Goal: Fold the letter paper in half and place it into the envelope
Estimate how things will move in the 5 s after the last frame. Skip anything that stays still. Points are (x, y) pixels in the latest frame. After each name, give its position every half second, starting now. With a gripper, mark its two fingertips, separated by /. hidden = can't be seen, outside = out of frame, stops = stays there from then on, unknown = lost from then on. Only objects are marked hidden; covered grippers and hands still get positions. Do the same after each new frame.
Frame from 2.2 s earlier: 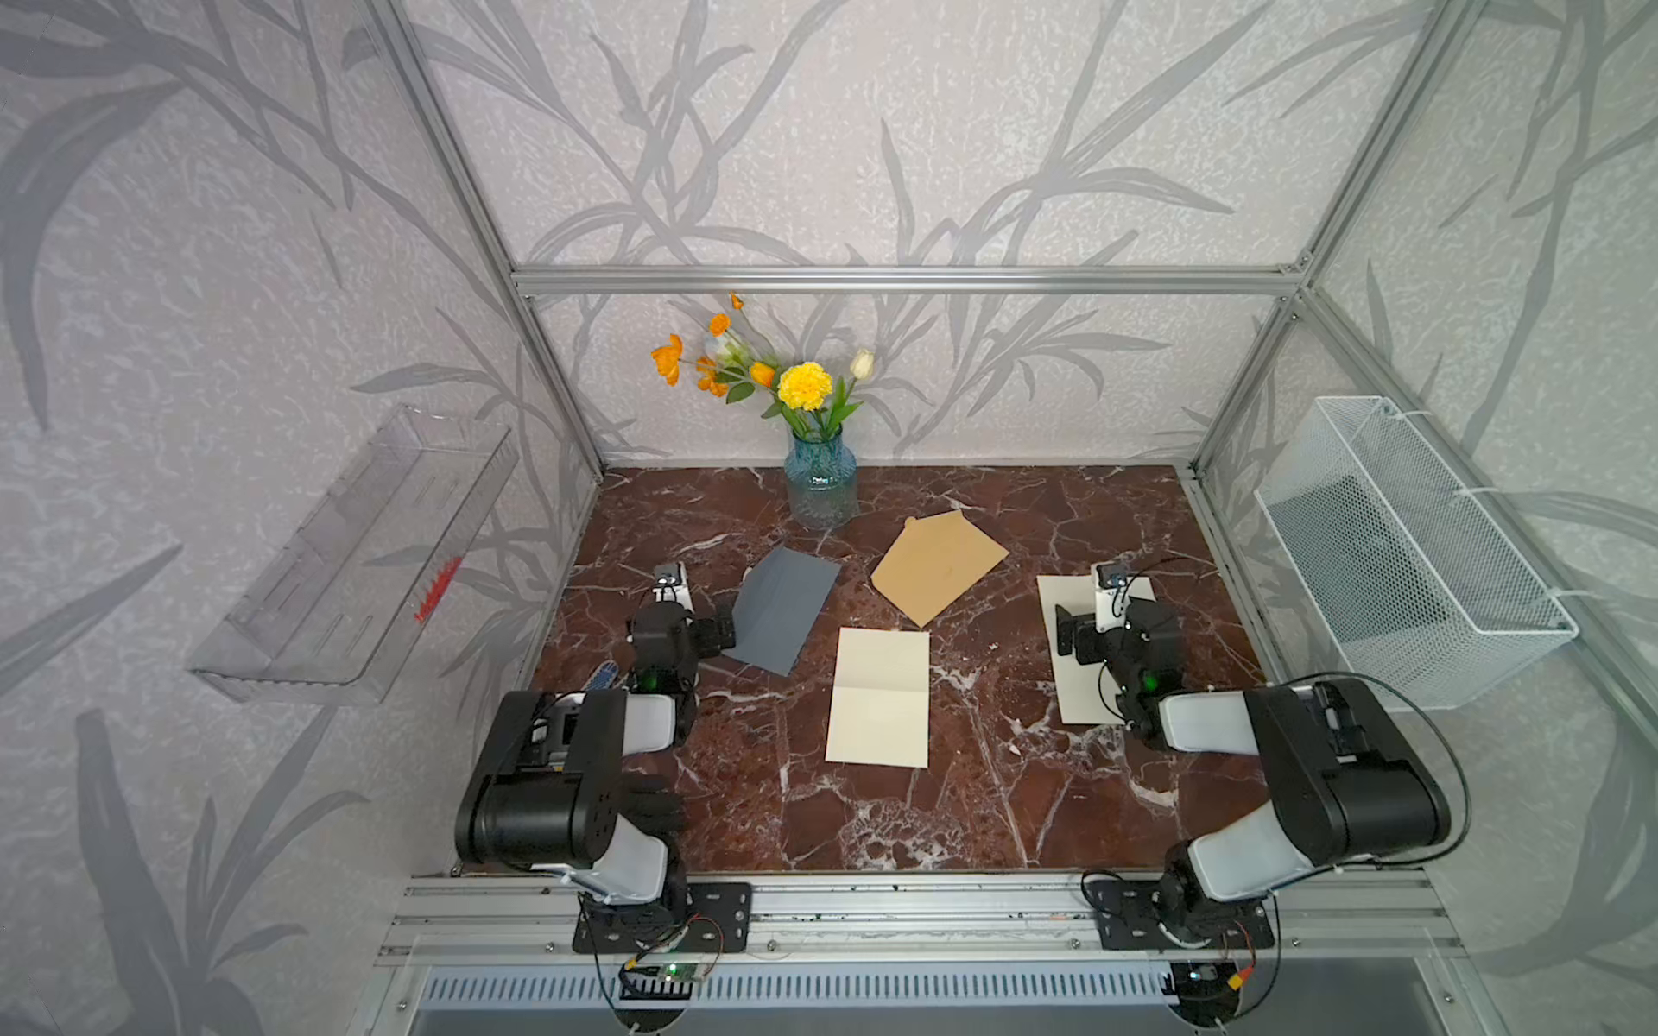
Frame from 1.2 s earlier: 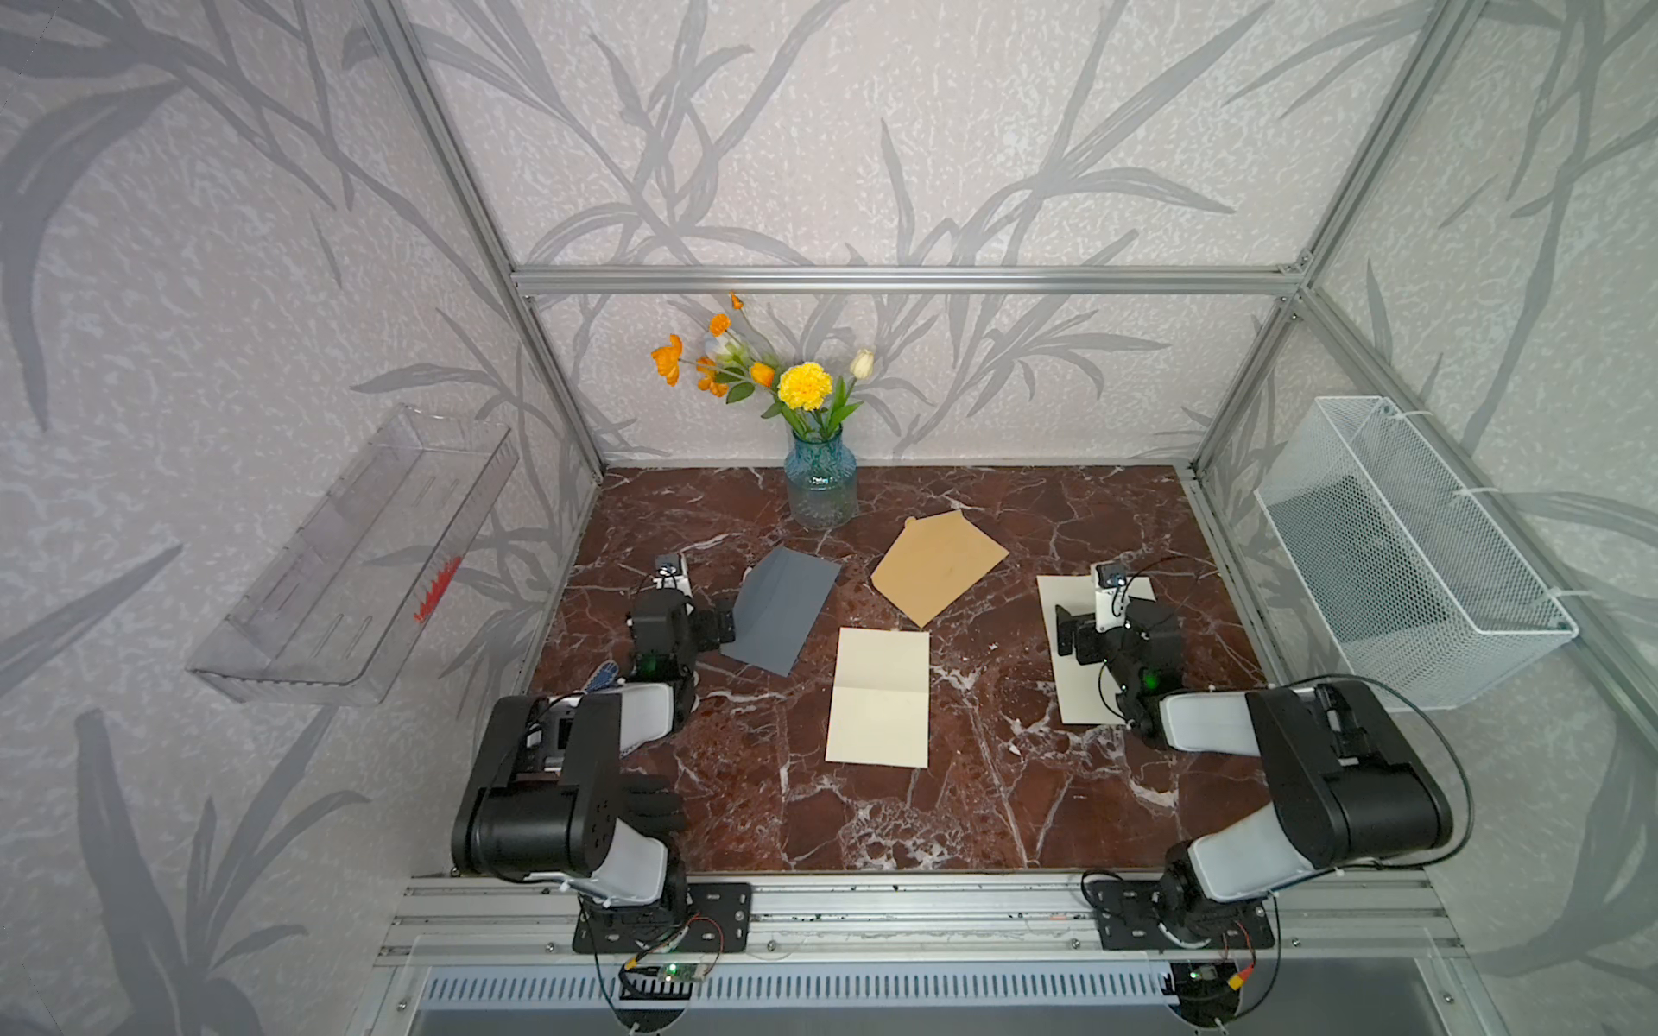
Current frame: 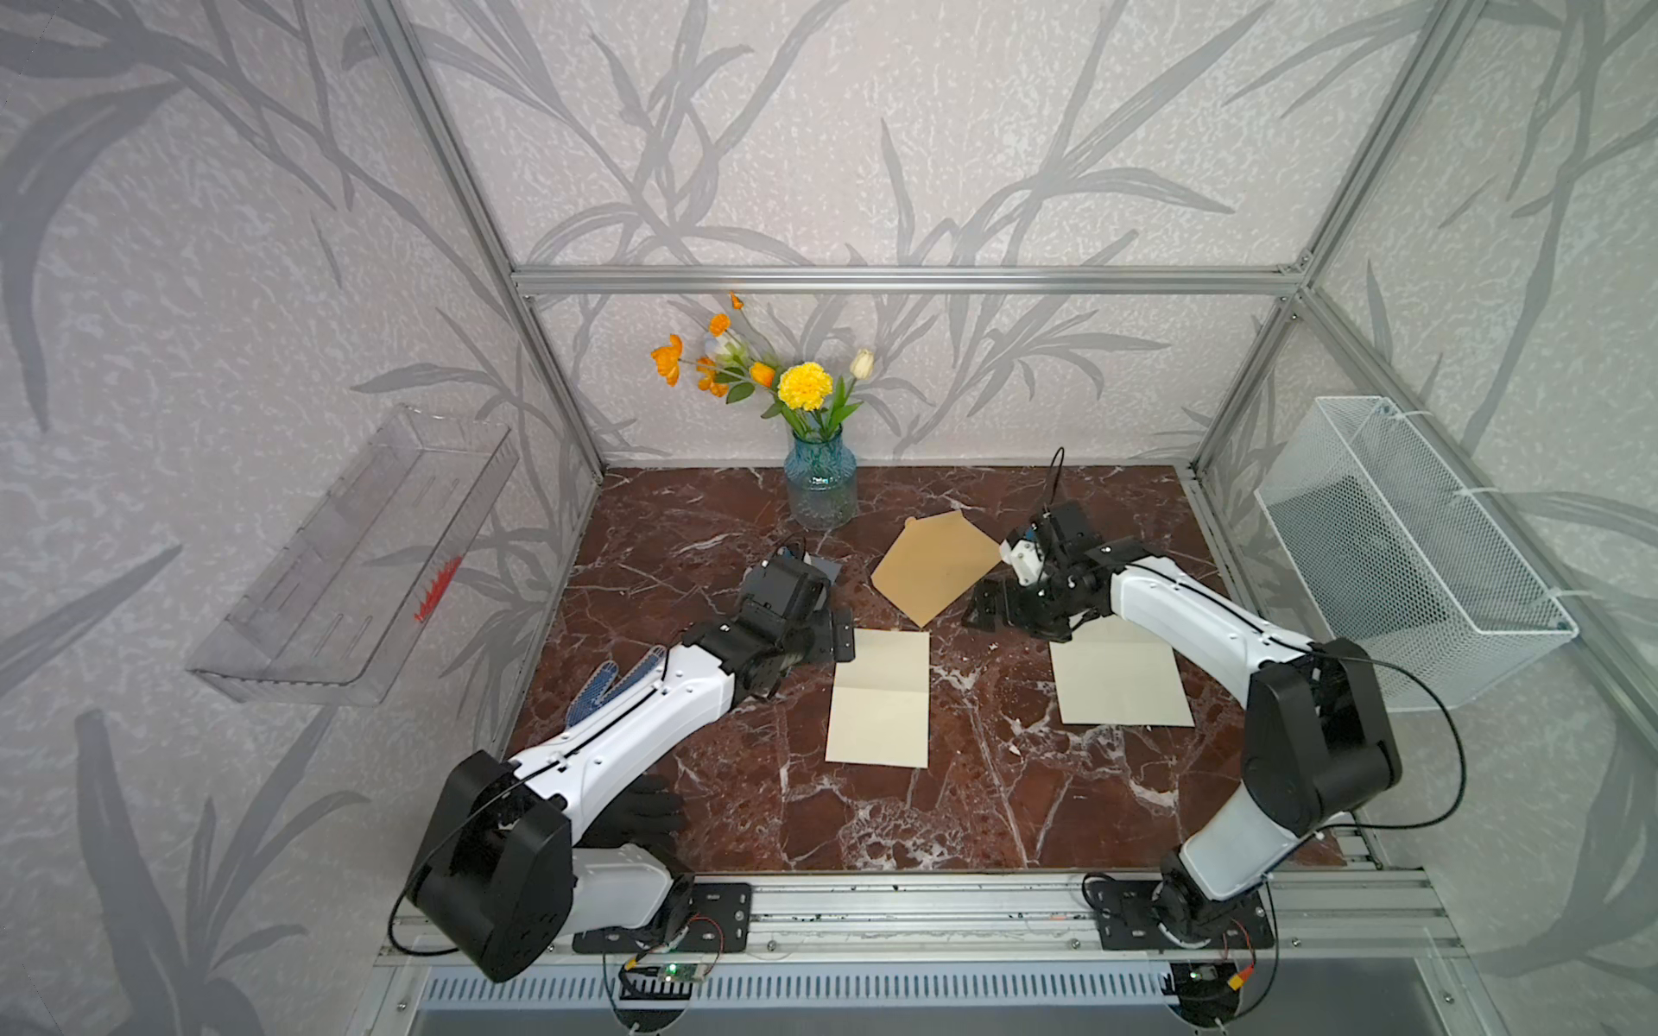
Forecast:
cream letter paper: (878, 697) (878, 697) (874, 697) (872, 695) (879, 689) (883, 682) (897, 663) (914, 651) (920, 641) (908, 637) (903, 637)
robot's left gripper: (782, 632)/(846, 627) (791, 689)/(838, 679) (806, 714)/(850, 703) (821, 700)/(864, 690) (830, 689)/(873, 680) (806, 698)/(869, 693) (825, 700)/(884, 688) (839, 677)/(883, 648) (856, 676)/(885, 623) (871, 672)/(887, 613) (881, 656)/(889, 607)
robot's right gripper: (963, 624)/(1016, 633) (923, 692)/(954, 702) (907, 689)/(928, 698) (903, 692)/(915, 698) (895, 693)/(901, 698) (903, 685)/(905, 686) (915, 675)/(916, 675) (922, 655)/(924, 656) (928, 641)/(930, 641) (912, 643)/(914, 643) (901, 641)/(903, 641)

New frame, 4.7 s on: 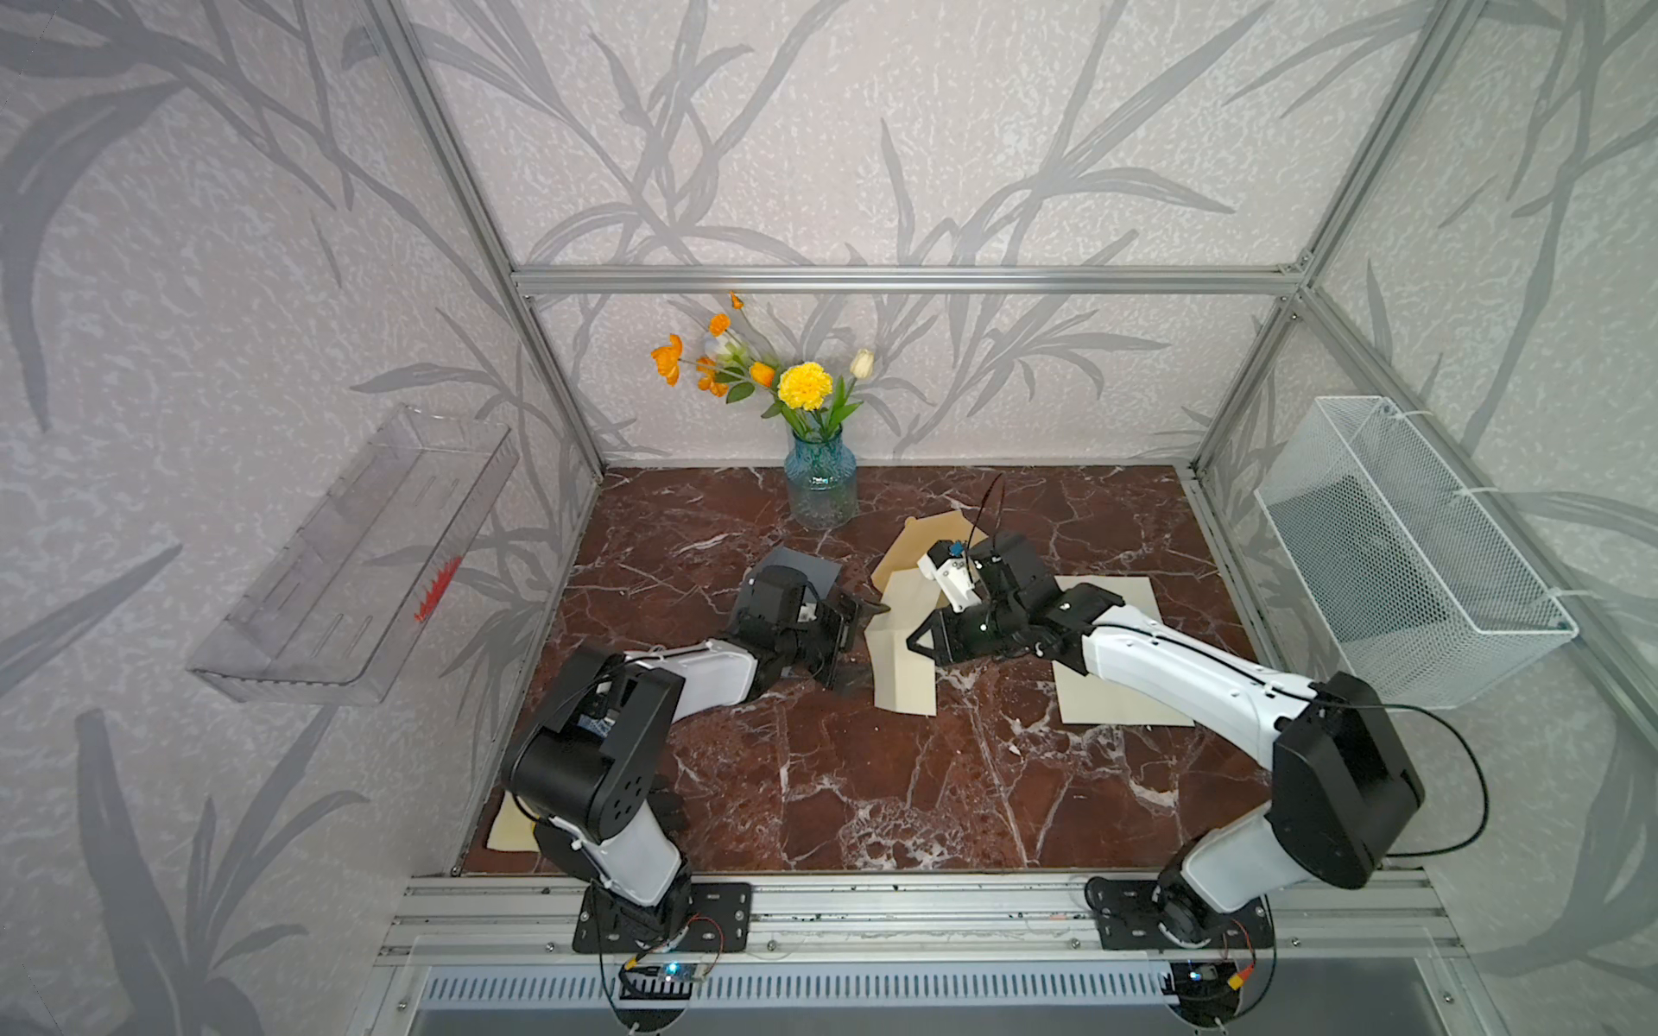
cream letter paper: (904, 640) (901, 635) (905, 638) (911, 640) (920, 648) (932, 661) (927, 666) (925, 666) (929, 658) (932, 649) (933, 639)
robot's left gripper: (875, 669)/(888, 612) (884, 652)/(890, 609) (888, 645)/(891, 622) (892, 641)/(892, 635) (889, 648)/(889, 646) (870, 675)/(895, 620) (884, 672)/(898, 613) (890, 665)/(899, 605) (896, 668)/(900, 607) (909, 660)/(909, 602) (910, 630)/(909, 611)

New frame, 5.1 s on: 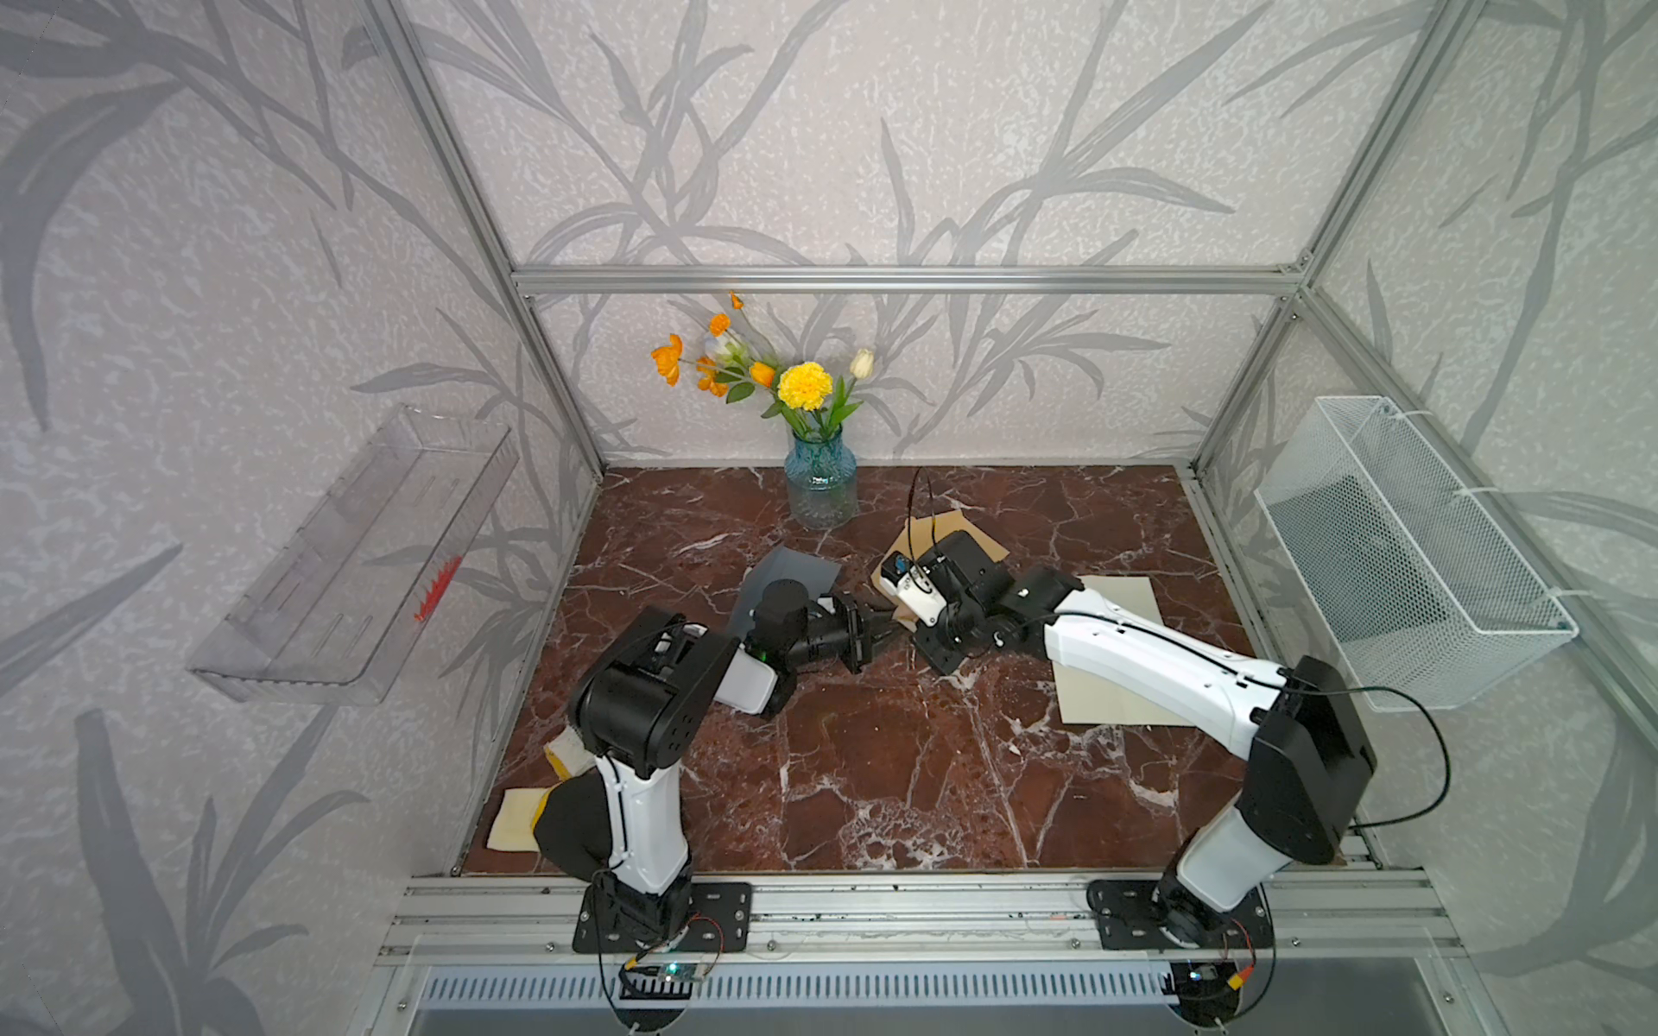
cream letter paper: (933, 637) (935, 627) (938, 627) (946, 635) (935, 622) (919, 577) (912, 552) (912, 539) (914, 533) stops
robot's left gripper: (910, 626)/(909, 614) (911, 618)/(911, 617) (911, 622)/(911, 621) (917, 615)/(918, 614) (904, 604)/(904, 603) (888, 566)/(888, 565) (882, 549)/(882, 548) (880, 534)/(880, 533) (877, 535)/(877, 535) (876, 549)/(877, 545) (877, 572)/(886, 538)
robot's right gripper: (921, 637)/(922, 636) (923, 629)/(931, 620) (922, 617)/(976, 578) (935, 604)/(996, 593) (929, 592)/(981, 614) (929, 591)/(973, 630) (924, 553)/(956, 600) (913, 550)/(928, 579) (914, 544)/(921, 561) (917, 549)/(918, 550) (929, 530)/(929, 531)

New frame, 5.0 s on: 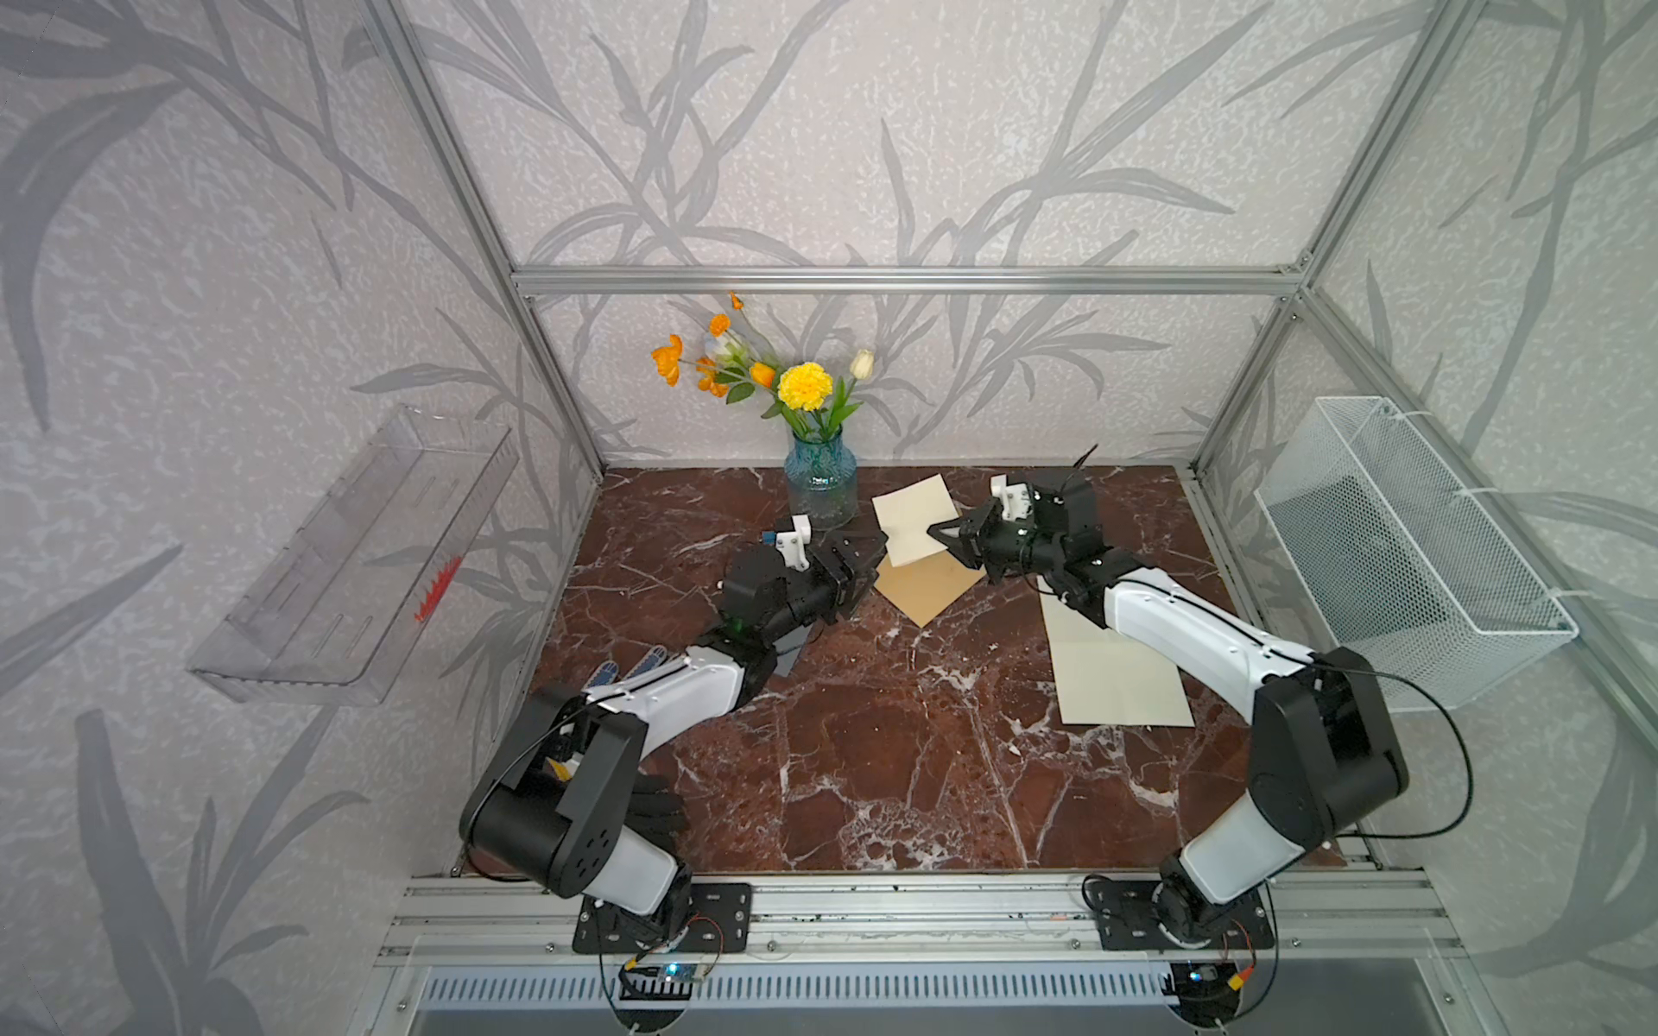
cream letter paper: (917, 521) (910, 525) (903, 530) (900, 529) (899, 532) (901, 541) (899, 548) (894, 553) stops
robot's left gripper: (877, 572)/(886, 538) (892, 581)/(897, 559) (893, 571)/(896, 558) (896, 563)/(896, 562) (890, 562)/(890, 560) (883, 561)/(884, 554) (882, 562)/(882, 559) (880, 559)/(880, 558) (868, 557)/(868, 547) (866, 552)/(866, 551) (862, 541)/(862, 540)
robot's right gripper: (929, 530)/(929, 531) (920, 531)/(921, 532) (918, 537)/(918, 538) (917, 537)/(918, 538) (917, 539)/(917, 540) (919, 547)/(919, 548) (917, 551)/(917, 552) (910, 556)/(911, 557) (906, 561)/(907, 562) (896, 542)/(911, 585) (888, 571)/(900, 609)

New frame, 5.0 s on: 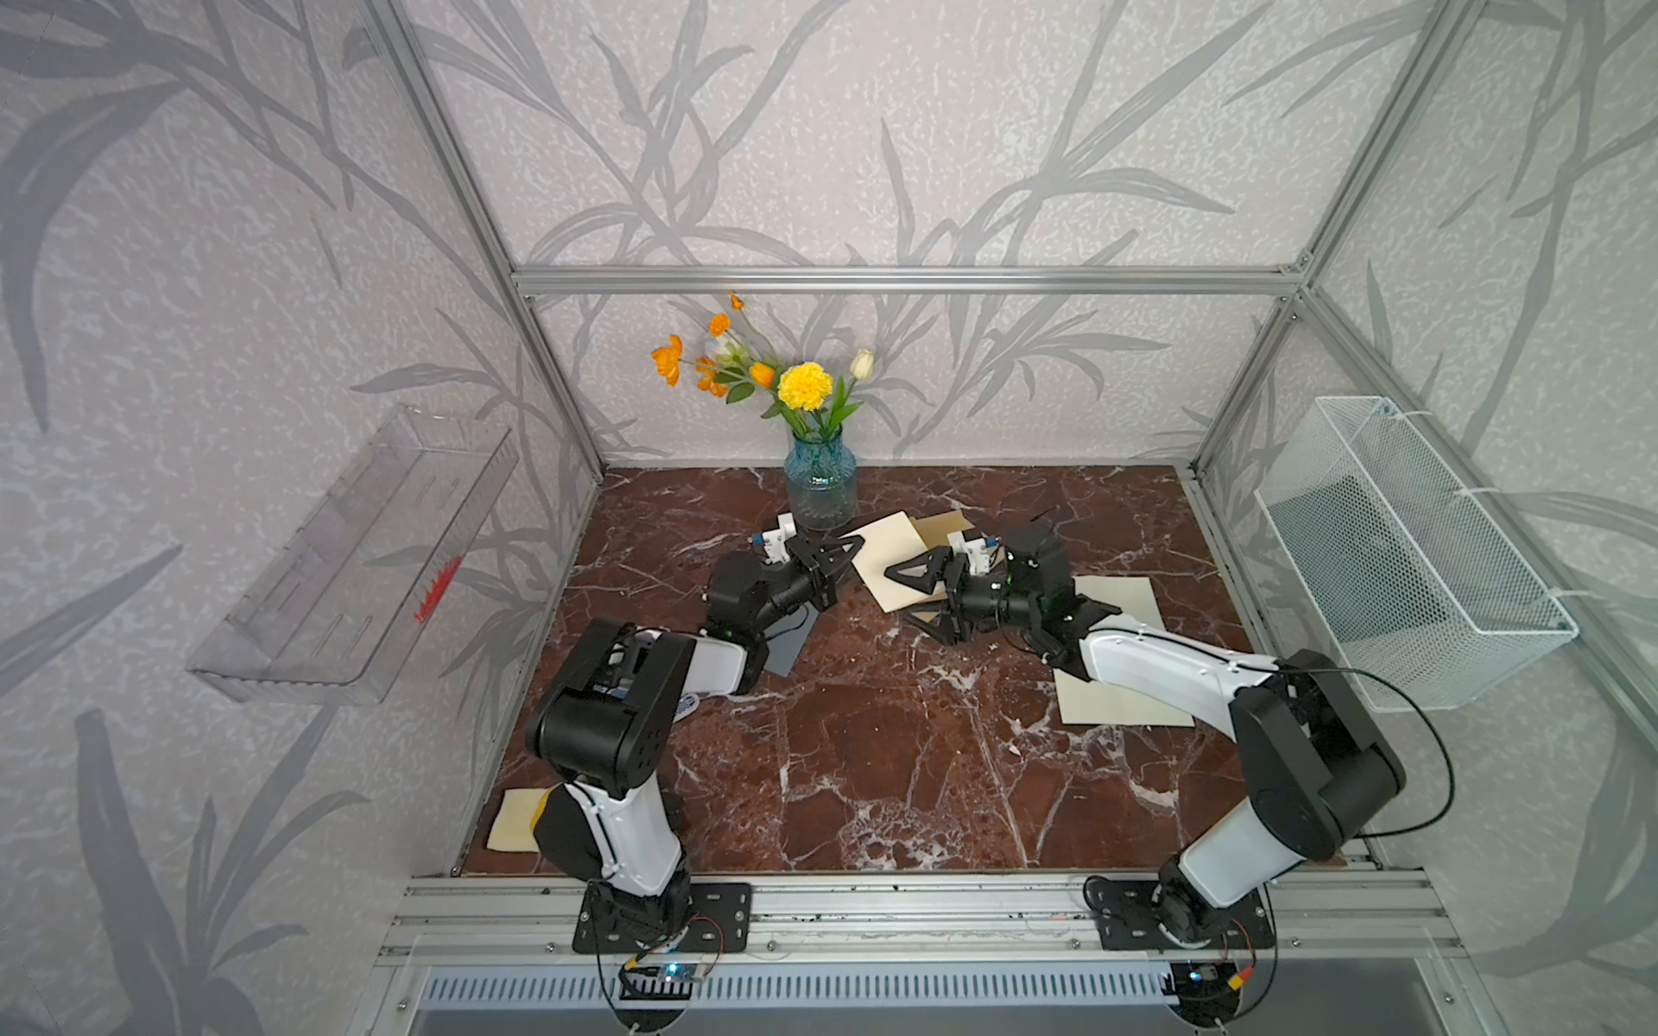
robot's right gripper: (888, 571)/(900, 609) (892, 569)/(892, 570) (890, 577)/(891, 578) (890, 581)/(891, 582) (885, 577)/(902, 604) (918, 616)/(924, 624) (914, 604)/(916, 608) (904, 571)/(909, 579) (891, 553)/(908, 581) (892, 556)/(901, 569) (896, 560)/(899, 566)

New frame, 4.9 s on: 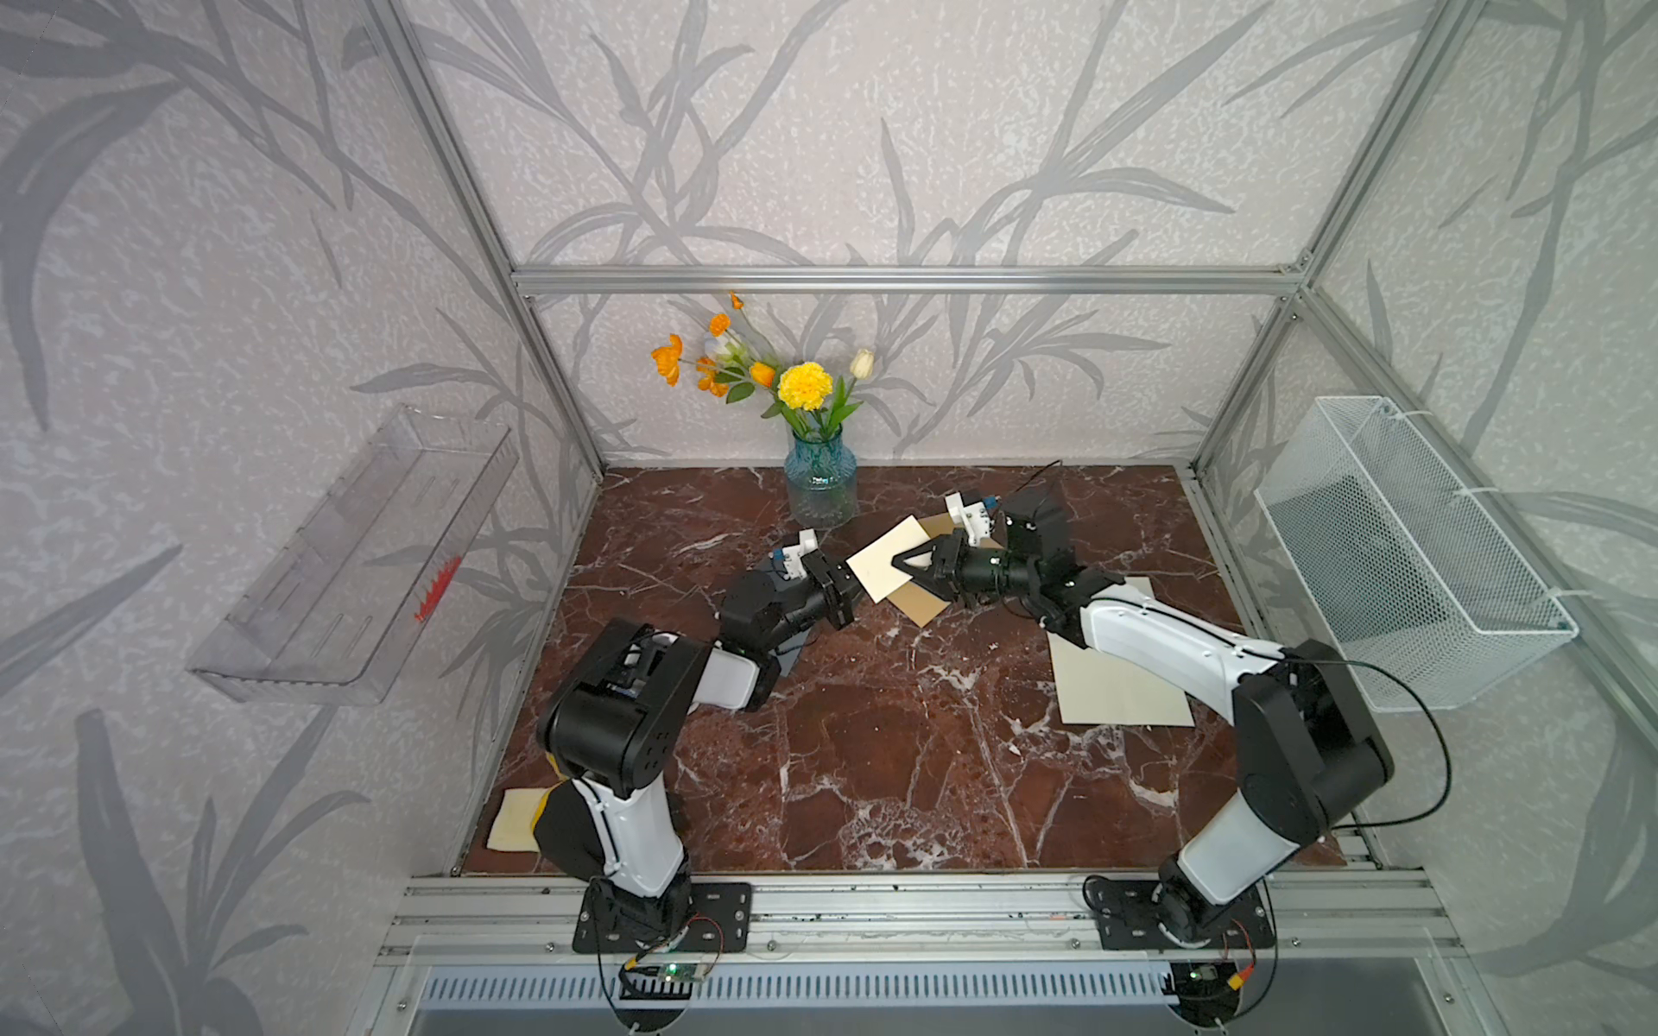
robot's right gripper: (895, 559)/(900, 566) (904, 558)/(905, 559) (925, 553)/(926, 554) (924, 555)/(925, 556) (922, 562)/(923, 563) (919, 564)/(923, 571) (965, 552)/(980, 588) (948, 556)/(959, 600) (928, 559)/(933, 578) (932, 565)/(933, 566) (926, 563)/(926, 564)

